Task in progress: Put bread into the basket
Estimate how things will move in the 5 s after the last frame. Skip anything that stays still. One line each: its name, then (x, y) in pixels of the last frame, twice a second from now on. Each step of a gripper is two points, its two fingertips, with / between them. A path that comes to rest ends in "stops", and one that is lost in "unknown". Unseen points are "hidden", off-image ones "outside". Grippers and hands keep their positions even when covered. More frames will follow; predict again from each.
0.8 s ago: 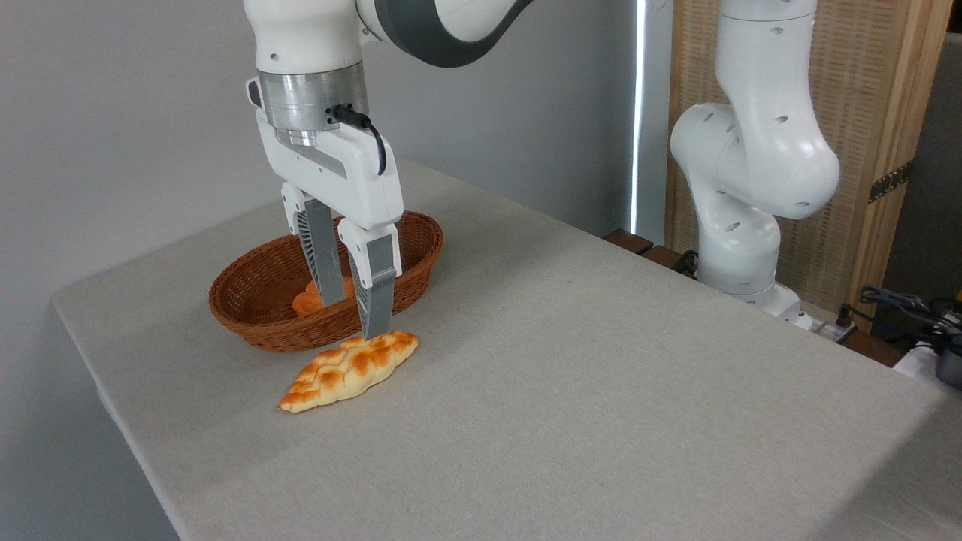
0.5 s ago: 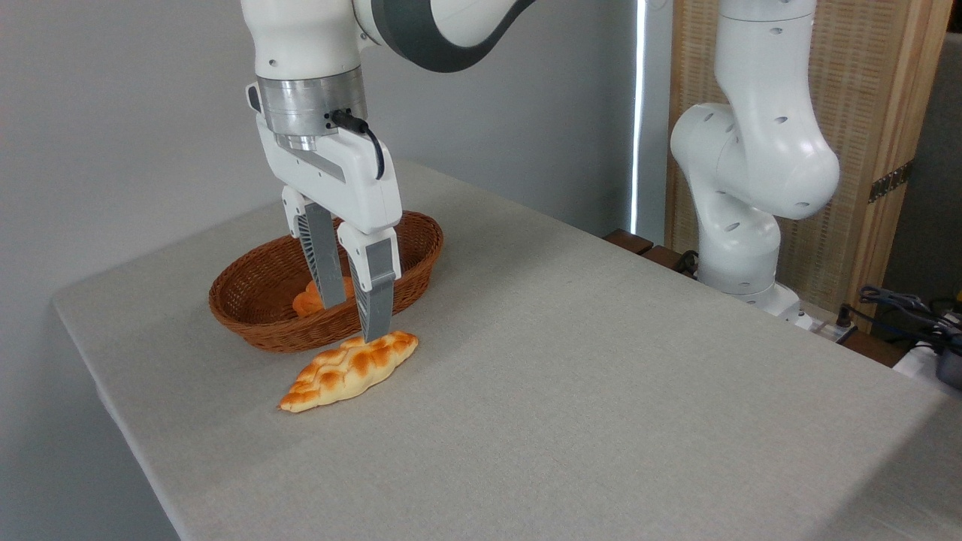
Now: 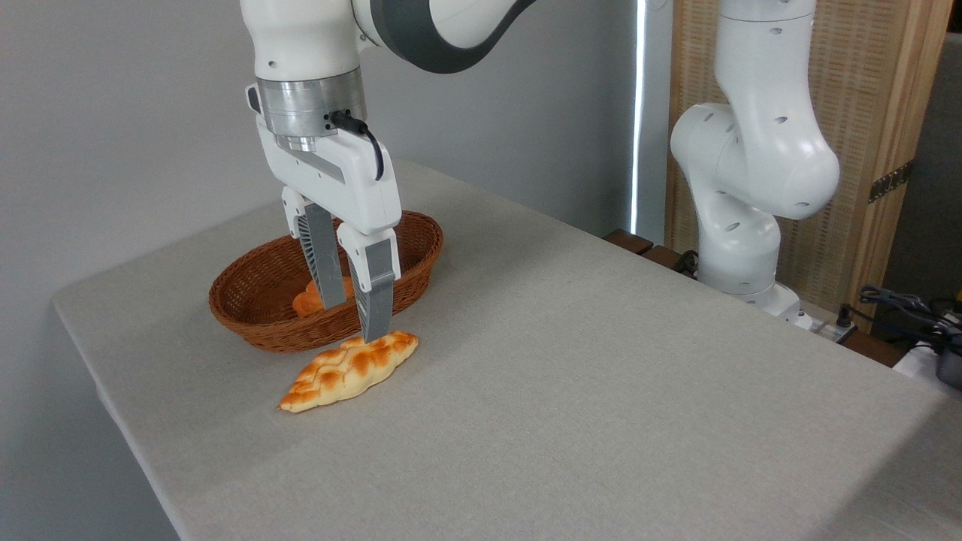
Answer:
braided golden bread loaf: (349, 371) (349, 371) (349, 371) (349, 371) (349, 371) (349, 371) (349, 371) (347, 370) (338, 366) (327, 357) (309, 315)
robot gripper: (334, 307)/(373, 341) (331, 304)/(369, 339) (298, 305)/(341, 340) (293, 338)/(335, 373) (290, 366)/(332, 401) (295, 374)/(337, 408) (300, 379)/(335, 410) (299, 376)/(328, 403) (291, 367)/(318, 392) (280, 352)/(306, 375) (262, 307)/(287, 328)

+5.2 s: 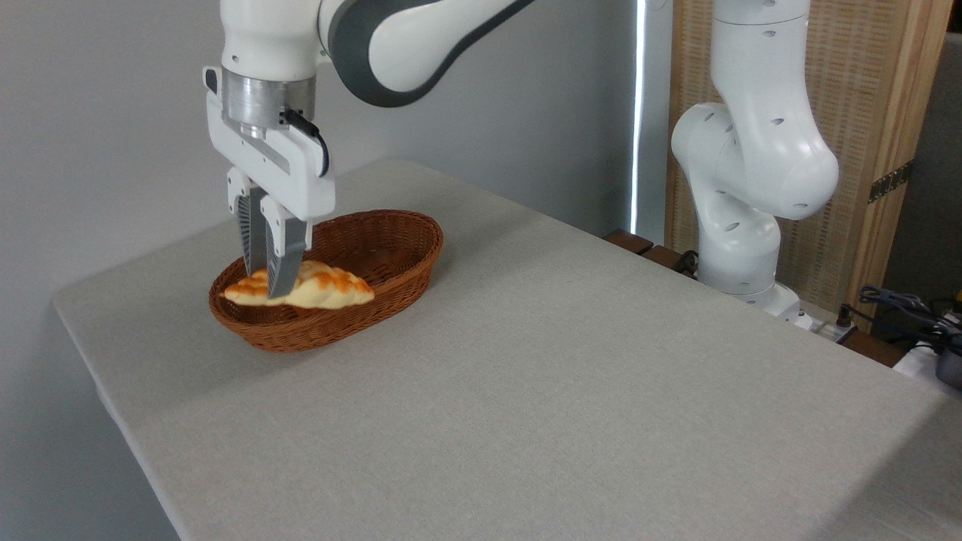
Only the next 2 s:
braided golden bread loaf: (299, 286) (307, 246) (296, 266) stops
robot gripper: (254, 277)/(277, 298) (266, 236)/(286, 255) (269, 231)/(298, 263) (255, 270)/(298, 303) (297, 303)/(338, 340)

